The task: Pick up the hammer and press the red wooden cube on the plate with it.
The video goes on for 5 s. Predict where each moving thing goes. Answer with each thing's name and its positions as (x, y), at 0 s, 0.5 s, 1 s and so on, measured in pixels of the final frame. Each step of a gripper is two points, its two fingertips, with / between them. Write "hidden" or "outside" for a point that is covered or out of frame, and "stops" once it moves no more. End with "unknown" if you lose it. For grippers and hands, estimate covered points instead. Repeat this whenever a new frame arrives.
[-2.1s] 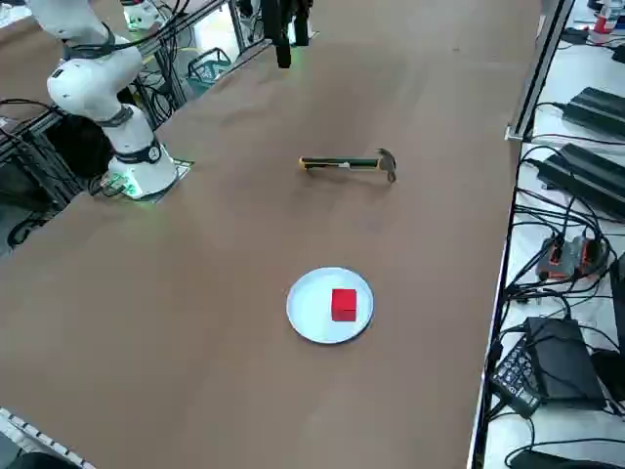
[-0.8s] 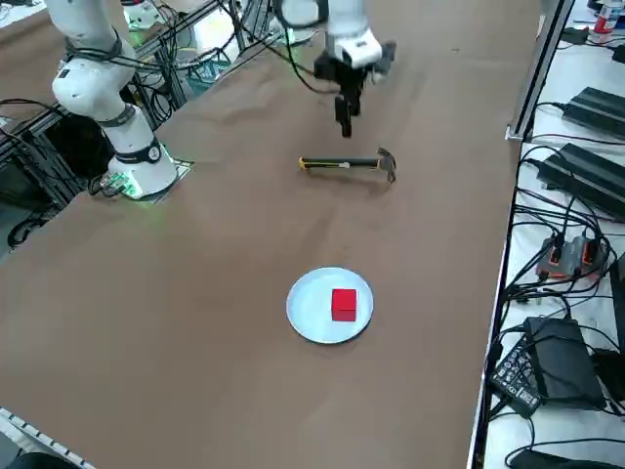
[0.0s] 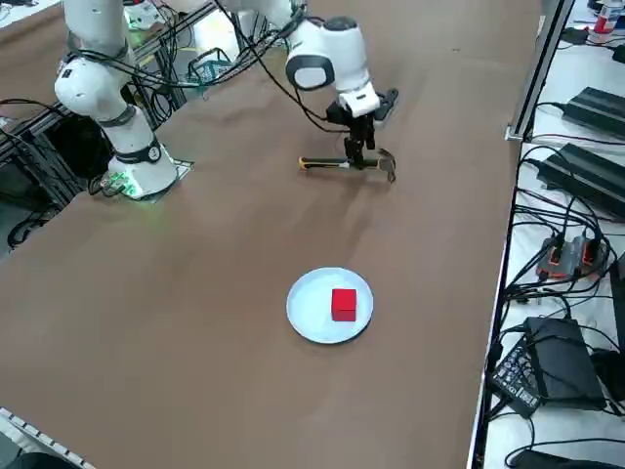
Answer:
claw hammer with black and yellow handle: (352, 164) (352, 164) (352, 164) (347, 169) (341, 176) (332, 189) (314, 216) (296, 243) (292, 250) stops
gripper: (361, 168)/(373, 148) (362, 174)/(372, 157) (364, 174)/(369, 164) (366, 172)/(369, 167) (366, 176)/(369, 171) (342, 209)/(346, 204) (309, 251)/(314, 244) (308, 261)/(313, 254) (311, 266)/(315, 259) (316, 251)/(320, 244) (310, 273)/(314, 266)

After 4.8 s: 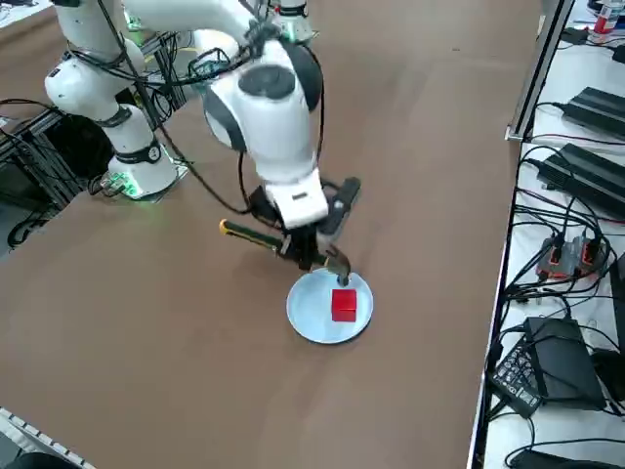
claw hammer with black and yellow handle: (291, 249) (293, 254) (295, 259) (299, 262) (302, 264) (297, 259) (310, 227) (324, 198) (338, 177) (345, 168) (344, 173)
gripper: (308, 264)/(313, 257) (315, 274)/(319, 266) (317, 262)/(321, 254) (309, 286)/(313, 279) (321, 271)/(324, 263) (312, 273)/(316, 265) (322, 269)/(326, 262) (348, 193)/(351, 186) (361, 165)/(363, 160) (355, 183)/(357, 178) (355, 183)/(358, 178)

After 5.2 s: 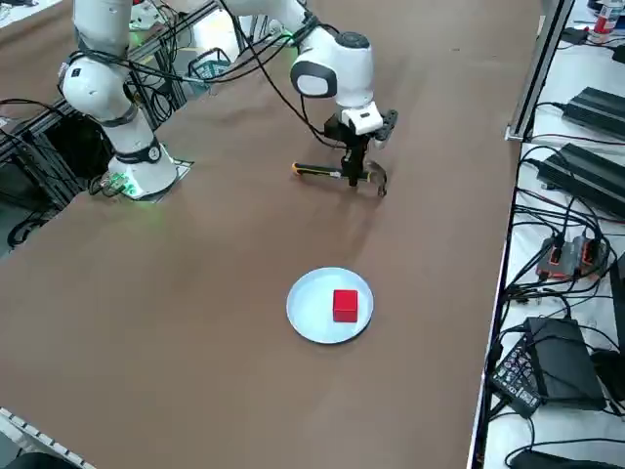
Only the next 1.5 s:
gripper: (354, 185)/(359, 174) (356, 169)/(366, 148) (345, 135)/(352, 110) (330, 112)/(337, 86)

